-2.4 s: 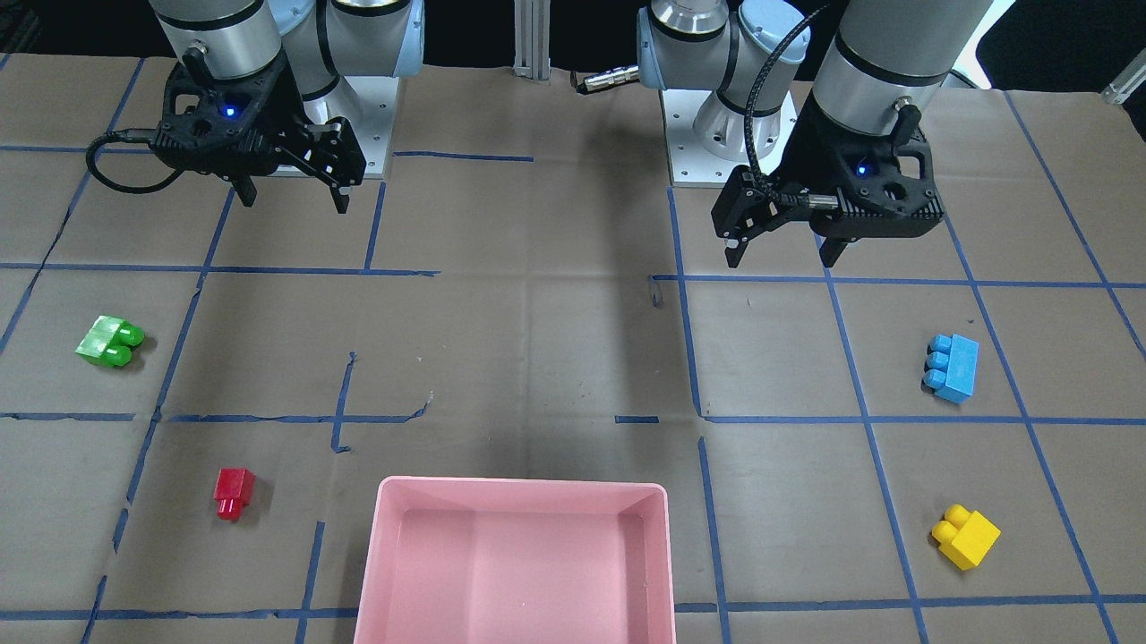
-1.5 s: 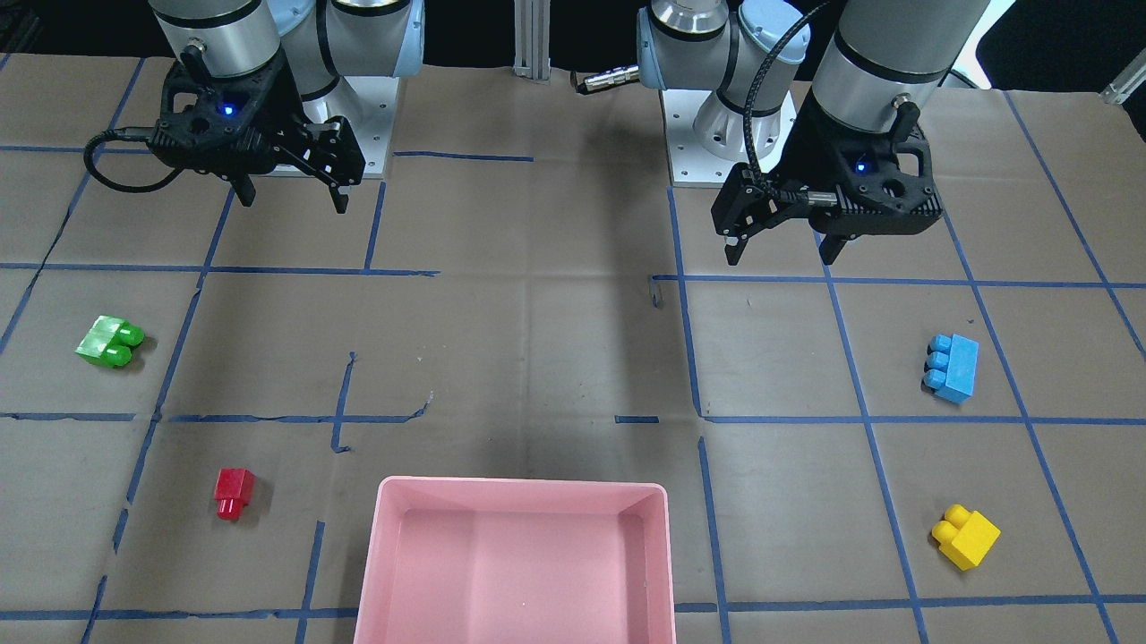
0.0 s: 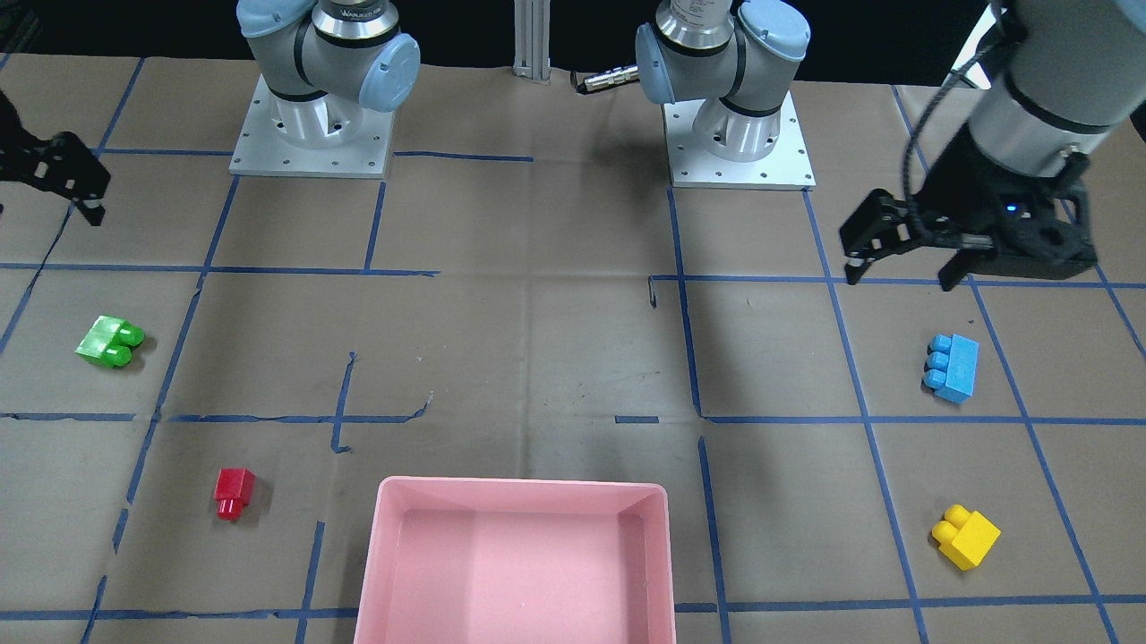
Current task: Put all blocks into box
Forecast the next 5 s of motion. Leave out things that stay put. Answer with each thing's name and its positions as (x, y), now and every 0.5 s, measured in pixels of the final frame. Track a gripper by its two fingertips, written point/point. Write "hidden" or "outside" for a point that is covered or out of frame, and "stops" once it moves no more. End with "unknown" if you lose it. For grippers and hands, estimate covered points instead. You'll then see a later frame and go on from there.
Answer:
green block: (109, 342) (109, 342) (109, 342) (109, 342) (109, 342) (109, 342) (109, 342) (108, 343) (106, 345) (78, 340) (49, 334)
blue block: (951, 367) (951, 367) (951, 367) (951, 367) (951, 370) (951, 372) (951, 373) (952, 375) (954, 376) (976, 375) (998, 374)
robot's left gripper: (933, 285)/(848, 279) (1056, 288)/(979, 272) (1062, 304)/(992, 284) (1032, 355)/(969, 332) (994, 375)/(936, 353) (974, 378)/(918, 353) (974, 387)/(918, 359) (969, 387)/(920, 362) (967, 383)/(929, 365) (1009, 375)/(967, 357) (1059, 357)/(1007, 340)
robot's right gripper: (103, 223)/(10, 220) (52, 265)/outside (87, 304)/(20, 301) (113, 307)/(48, 305) (128, 316)/(64, 313) (129, 330)/(65, 326) (128, 339)/(64, 336) (134, 342)/(71, 339) (138, 347)/(78, 345) (128, 350)/(93, 349) (88, 346)/(76, 345)

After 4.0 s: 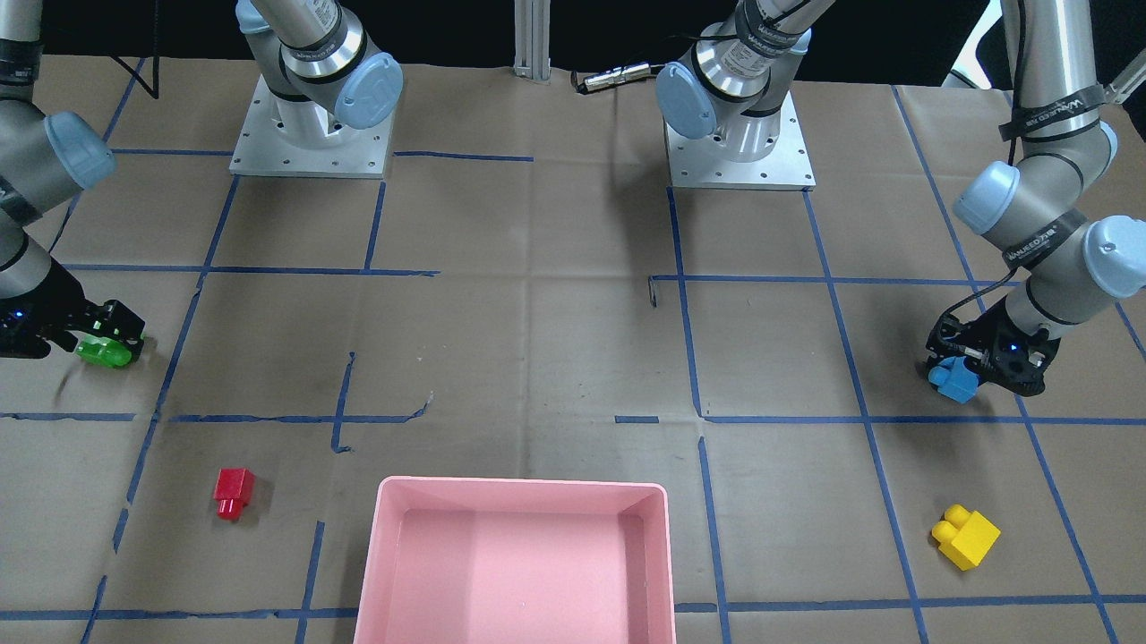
green block: (106, 345) (76, 339) (47, 333) (23, 337) (13, 362) (160, 446) (311, 532) (431, 602) (469, 631) (483, 642) (483, 642)
blue block: (954, 376) (977, 375) (1000, 374) (973, 402) (837, 493) (742, 526) (648, 557) (580, 577) (579, 566) stops
robot's left gripper: (967, 383)/(929, 365) (1014, 373)/(971, 354) (1058, 358)/(1005, 341) (988, 400)/(931, 391) (844, 486)/(779, 480) (664, 538)/(601, 535) (629, 558)/(572, 556) (665, 573)/(575, 573) (792, 533)/(694, 533) (966, 480)/(870, 467) (1058, 480)/(968, 460)
robot's right gripper: (138, 348)/(78, 345) (127, 350)/(93, 348) (85, 345)/(73, 345) (39, 346)/(26, 346) (44, 384)/(27, 387) (238, 480)/(221, 487) (378, 562)/(364, 570) (445, 576)/(413, 594) (459, 556)/(385, 598) (339, 494)/(253, 524) (207, 460)/(115, 469)

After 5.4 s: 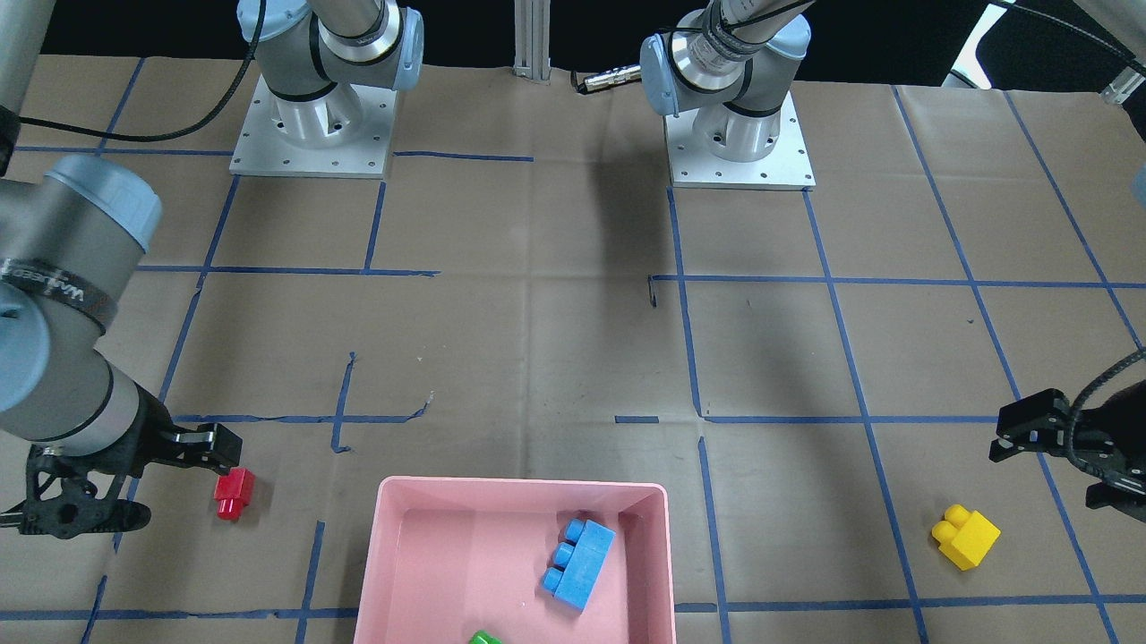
red block: (233, 492) (233, 492) (233, 492) (213, 487) (290, 521) (420, 576) (475, 596) (484, 594) (492, 591) stops
yellow block: (965, 535) (965, 535) (965, 535) (963, 535) (959, 534) (956, 533) (969, 516) (992, 488) (1015, 460) (956, 452) (814, 505)
robot's left gripper: (1082, 496)/(994, 455) (1097, 534)/(1021, 470) (1051, 572)/(986, 513) (1000, 550)/(944, 498) (986, 545)/(931, 495) (980, 544)/(934, 503) (978, 544)/(940, 511) (1041, 543)/(993, 510) (1068, 470)/(1009, 451) (966, 424)/(909, 420) (789, 451)/(731, 455)
robot's right gripper: (225, 466)/(145, 467) (267, 477)/(200, 474) (276, 475)/(218, 473) (242, 470)/(215, 471) (273, 464)/(243, 467) (431, 541)/(402, 549) (508, 564)/(471, 576) (474, 505)/(396, 523) (311, 352)/(215, 355) (314, 217)/(227, 214) (325, 187)/(242, 178)

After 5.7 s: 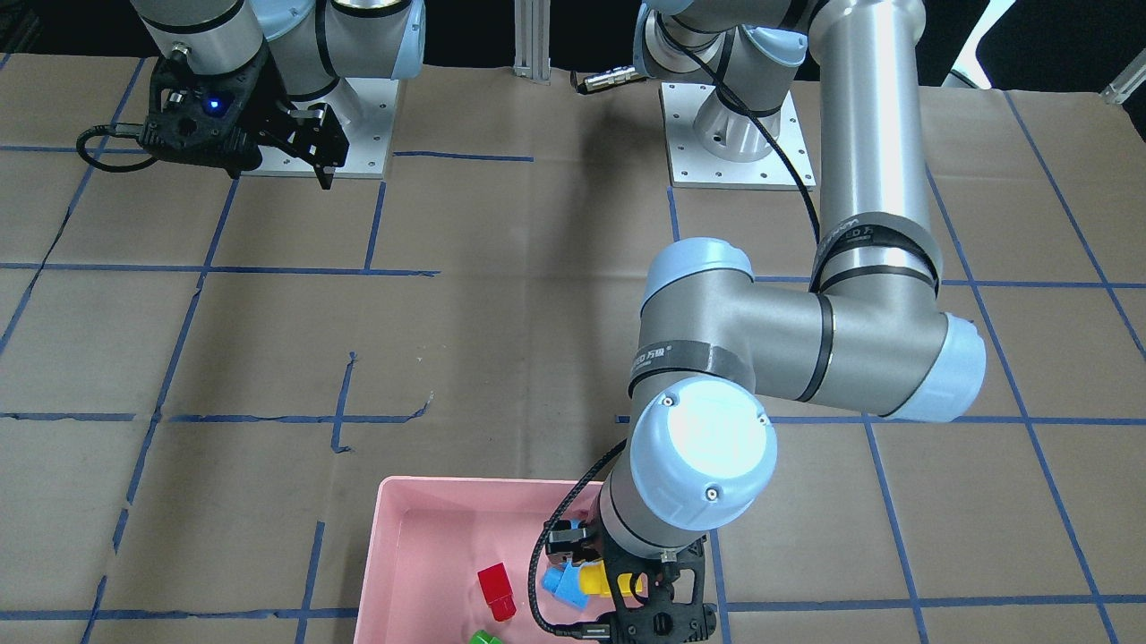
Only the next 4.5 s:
robot's left gripper: (634, 548)/(579, 553) (627, 561)/(559, 566) (668, 529)/(579, 532) (767, 404)/(674, 399) (812, 294)/(722, 288) (807, 253)/(719, 246) (813, 243)/(725, 234) (833, 247)/(744, 237) stops
robot's right gripper: (327, 186)/(244, 176) (325, 188)/(243, 178) (321, 194)/(237, 184) (311, 217)/(225, 207) (304, 222)/(216, 210) (297, 232)/(207, 220) (303, 230)/(215, 219) (309, 236)/(222, 226) stops

